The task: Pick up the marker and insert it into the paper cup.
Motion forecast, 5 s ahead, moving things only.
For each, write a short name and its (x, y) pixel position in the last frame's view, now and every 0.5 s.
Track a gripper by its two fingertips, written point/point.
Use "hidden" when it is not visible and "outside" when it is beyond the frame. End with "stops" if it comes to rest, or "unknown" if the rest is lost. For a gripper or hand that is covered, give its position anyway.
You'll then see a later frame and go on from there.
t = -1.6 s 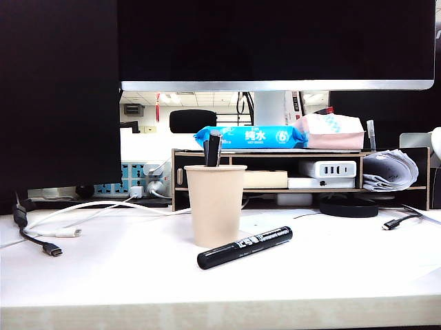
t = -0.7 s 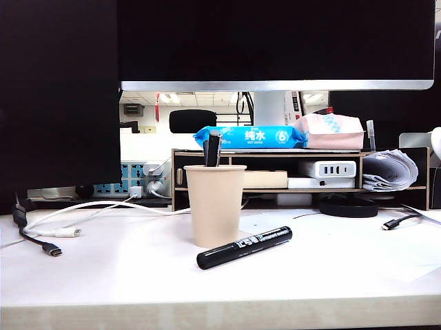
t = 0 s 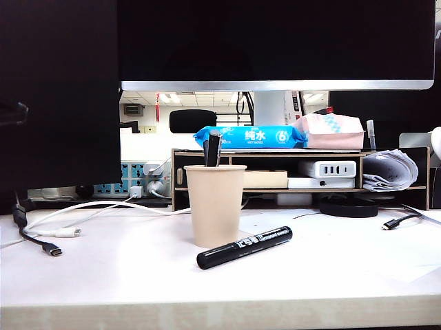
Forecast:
robot's left gripper: (28, 120)/(28, 120) (23, 145)/(23, 145) (14, 149)/(14, 149) stops
robot's right gripper: outside outside outside outside (368, 51)/(368, 51) (264, 201)/(264, 201) (212, 217)/(212, 217) (199, 211)/(207, 206) (200, 236)/(204, 229) (199, 236)/(199, 223) (211, 260)/(210, 246)

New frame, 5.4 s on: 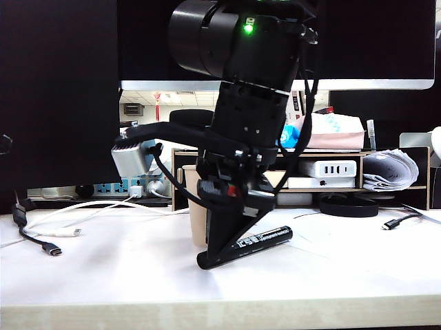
black permanent marker: (245, 247) (249, 248) (265, 251) (288, 254) (292, 255) (284, 247) (253, 180) (219, 48) (204, 38) (210, 89) (212, 131)
robot's right gripper: (211, 260)/(210, 246) (211, 268)/(210, 253) (217, 269)/(216, 255) (226, 268)/(225, 258) (228, 266)/(228, 259) (226, 262)/(227, 257) (189, 180)/(191, 177) outside outside (201, 36)/(205, 40) (204, 79)/(208, 82)

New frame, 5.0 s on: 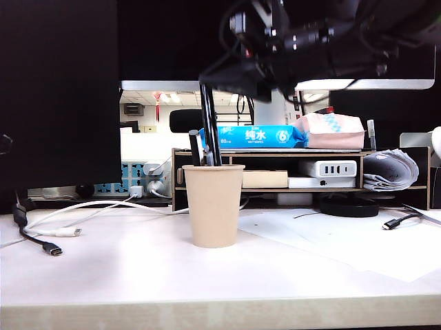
black permanent marker: (212, 131) (217, 135) (220, 152) (220, 178) stops
robot's left gripper: (12, 149)/(12, 149) (12, 149)/(12, 149) (12, 149)/(12, 149) (12, 149)/(12, 149) (12, 149)/(12, 149) (7, 149)/(7, 149) outside outside outside stops
robot's right gripper: (204, 79)/(208, 82) (213, 85)/(216, 87) (211, 93)/(218, 98) (212, 85)/(213, 87) (258, 73)/(258, 73) (311, 106)/(311, 106) (326, 97)/(326, 97) (417, 123)/(417, 123) (420, 111)/(420, 111) (425, 111)/(425, 111) (425, 110)/(425, 111)

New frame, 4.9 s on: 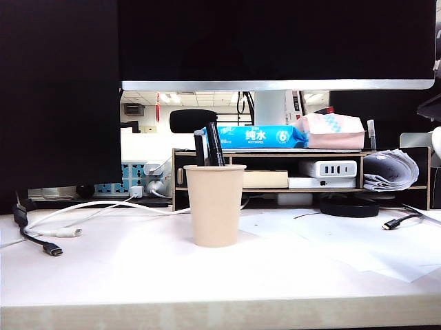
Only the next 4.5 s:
robot's right gripper: (425, 111)/(425, 111) (440, 58)/outside outside outside outside outside outside outside stops

